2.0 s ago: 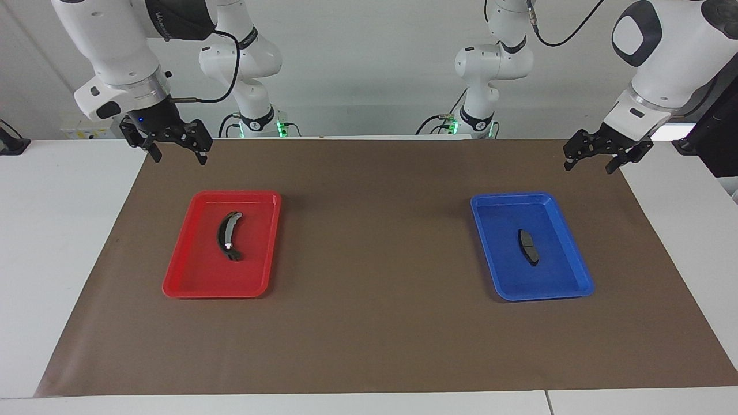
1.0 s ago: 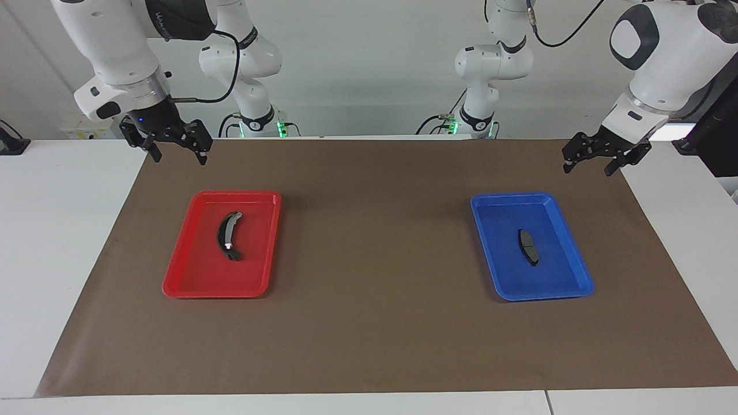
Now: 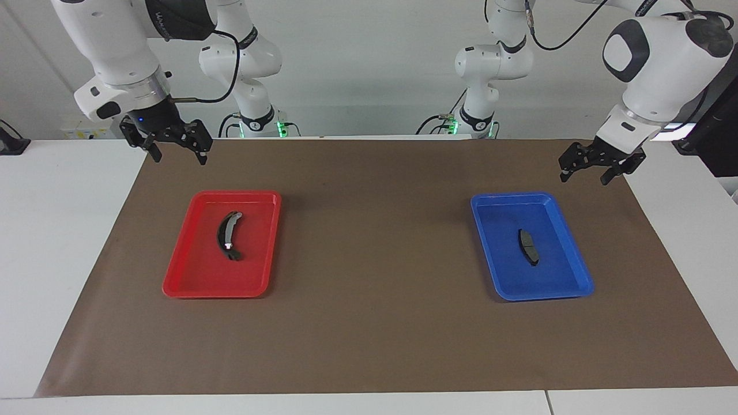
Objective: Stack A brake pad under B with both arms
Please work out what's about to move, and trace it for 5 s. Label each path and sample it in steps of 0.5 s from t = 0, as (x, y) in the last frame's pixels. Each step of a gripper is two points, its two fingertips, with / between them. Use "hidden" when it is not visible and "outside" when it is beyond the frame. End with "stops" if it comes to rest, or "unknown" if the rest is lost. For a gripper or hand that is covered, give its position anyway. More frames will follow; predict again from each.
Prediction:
curved dark brake shoe with grey rib: (229, 235) (229, 235) (229, 235) (229, 235) (229, 235) (229, 235) (229, 235) (229, 235) (233, 235) (269, 236) (336, 246)
small flat dark brake pad: (528, 247) (528, 247) (528, 247) (528, 247) (530, 246) (514, 239) (431, 253) (404, 253) stops
left gripper: (157, 160)/(203, 164) (157, 160)/(203, 164) (159, 163)/(205, 165) (173, 180)/(216, 183) (201, 227)/(239, 227) (205, 238)/(241, 233) (210, 241)/(243, 236) (221, 241)/(236, 238) (228, 242)/(239, 240) (264, 240)/(276, 238) (329, 250)/(342, 247)
right gripper: (563, 181)/(603, 184) (539, 215)/(576, 217) (519, 234)/(553, 236) (511, 244)/(541, 246) (525, 242)/(537, 242) (507, 236)/(520, 236) (424, 247)/(439, 247) (396, 248)/(413, 248) (408, 246)/(438, 244) (485, 229)/(521, 226) (553, 186)/(592, 187)

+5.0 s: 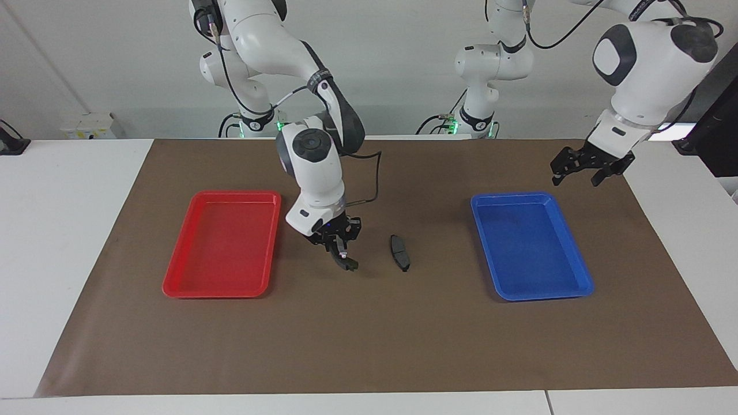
curved dark brake shoe with grey rib: (339, 247) (387, 249) (397, 250) stops
left gripper: (332, 250)/(345, 248) (378, 250)/(390, 248) (391, 254)/(403, 250) (392, 257)/(404, 254) (394, 257)/(406, 254) (392, 258)/(405, 255) (390, 259)/(407, 254) (378, 262)/(413, 252) (325, 258)/(367, 253) (234, 236)/(278, 241) (171, 198)/(214, 207)
right gripper: (556, 184)/(595, 186) (570, 164)/(610, 166) stops

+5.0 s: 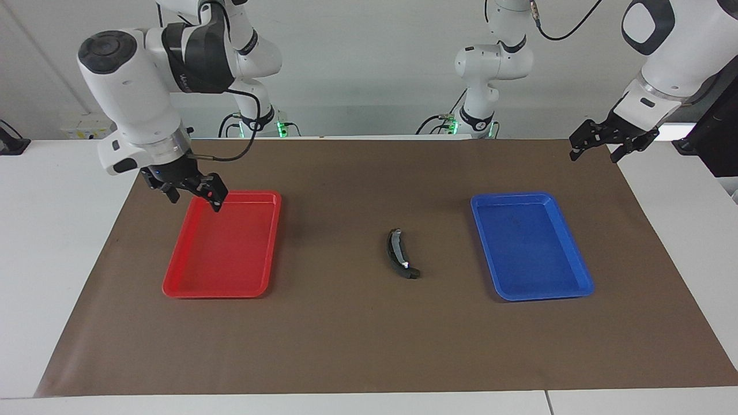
left gripper: (174, 202)/(217, 211) (140, 164)/(184, 173) (148, 160)/(190, 169) (153, 155)/(196, 162) (151, 152)/(195, 158) stops

